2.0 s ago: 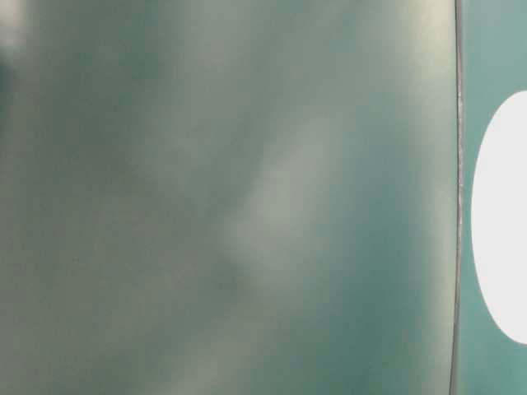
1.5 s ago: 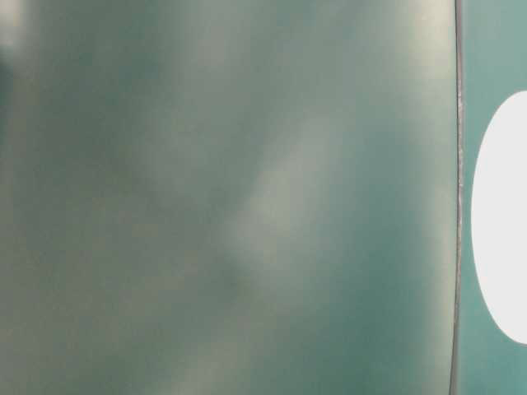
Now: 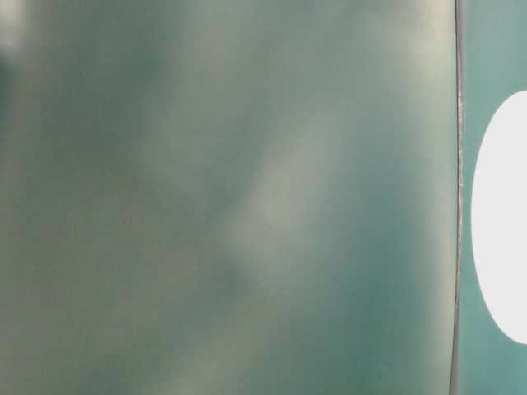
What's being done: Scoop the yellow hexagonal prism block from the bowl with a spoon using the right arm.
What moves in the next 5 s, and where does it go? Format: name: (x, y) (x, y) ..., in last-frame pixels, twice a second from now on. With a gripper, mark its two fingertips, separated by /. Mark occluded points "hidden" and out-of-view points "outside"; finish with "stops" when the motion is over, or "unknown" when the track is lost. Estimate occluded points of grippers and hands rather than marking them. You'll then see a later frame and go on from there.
red plastic spoon: hidden hidden hidden hidden hidden hidden hidden (515, 37) (466, 52) (435, 77) (460, 99)
robot's right gripper: outside outside outside outside outside outside outside outside outside (375, 40)/(374, 49) (432, 99)/(427, 99)

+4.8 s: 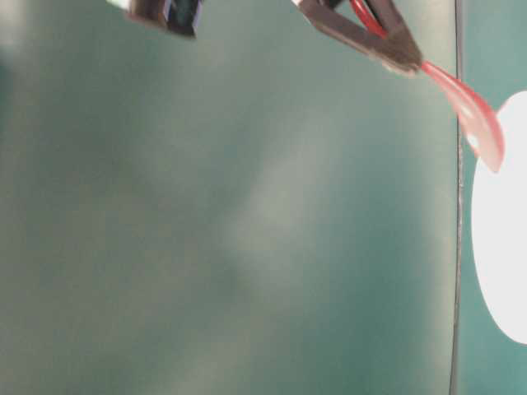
red plastic spoon: (451, 88) (475, 116) (486, 120) (495, 122) (502, 141) (489, 178) (472, 206) (426, 197) (443, 155) (412, 143) (376, 45)
robot's right gripper: (411, 70)/(408, 74) (463, 119)/(458, 116) (464, 125)/(460, 121) (493, 125)/(486, 119) (492, 155)/(485, 145) (472, 198)/(465, 185) (458, 210)/(453, 195) (364, 194)/(370, 182) (386, 142)/(394, 134) (369, 136)/(379, 129) (285, 12)/(308, 22)

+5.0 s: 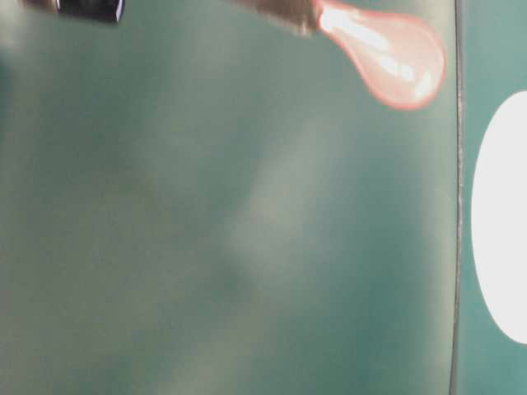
red plastic spoon: (375, 45) (509, 10) hidden hidden hidden hidden hidden hidden hidden hidden hidden
robot's right gripper: (285, 12)/(308, 22) outside outside outside outside outside outside outside outside outside outside

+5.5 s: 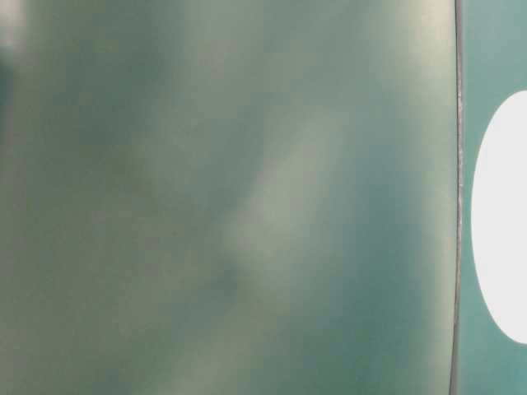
red plastic spoon: hidden hidden (519, 31) (473, 48) (430, 73) (434, 105) (449, 113) (461, 117) (464, 130) (477, 124) (489, 125)
robot's right gripper: outside outside outside outside (378, 12)/(371, 31) (388, 69)/(385, 80) (413, 111)/(416, 116) (415, 101)/(416, 104) (414, 116)/(415, 118) (447, 112)/(444, 116) (472, 119)/(466, 121)

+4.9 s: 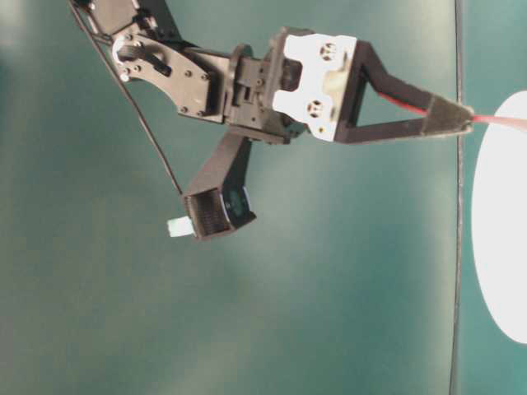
red plastic spoon: (487, 120) (497, 143) (499, 165) (492, 192) (482, 213) (474, 220) (470, 223) stops
robot's right gripper: (467, 114)/(462, 117) (471, 145)/(464, 146) (482, 173)/(472, 171) (467, 204)/(458, 198) (456, 222)/(448, 214) (449, 232)/(441, 223) (445, 235)/(437, 225) (432, 227)/(424, 218) (424, 221)/(417, 212) (436, 219)/(426, 210) (445, 223)/(433, 214)

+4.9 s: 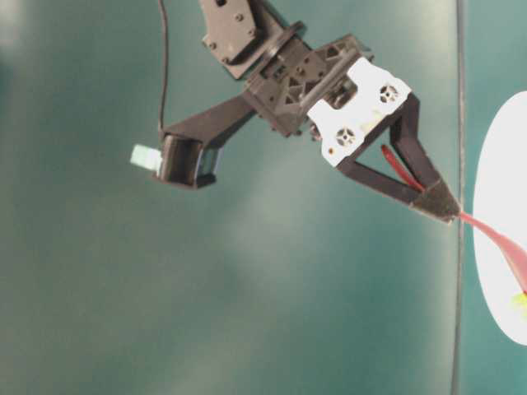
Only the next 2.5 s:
red plastic spoon: (473, 225) (455, 226) (400, 213) (344, 200) (301, 204) (301, 204)
yellow hexagonal prism block: (521, 305) (486, 304) (420, 287) (353, 270) (305, 278) (305, 278)
robot's right gripper: (445, 222)/(432, 213) (421, 210)/(410, 202) (359, 172)/(353, 169) (311, 155)/(306, 157) (269, 154)/(266, 158) (269, 154)/(266, 158)

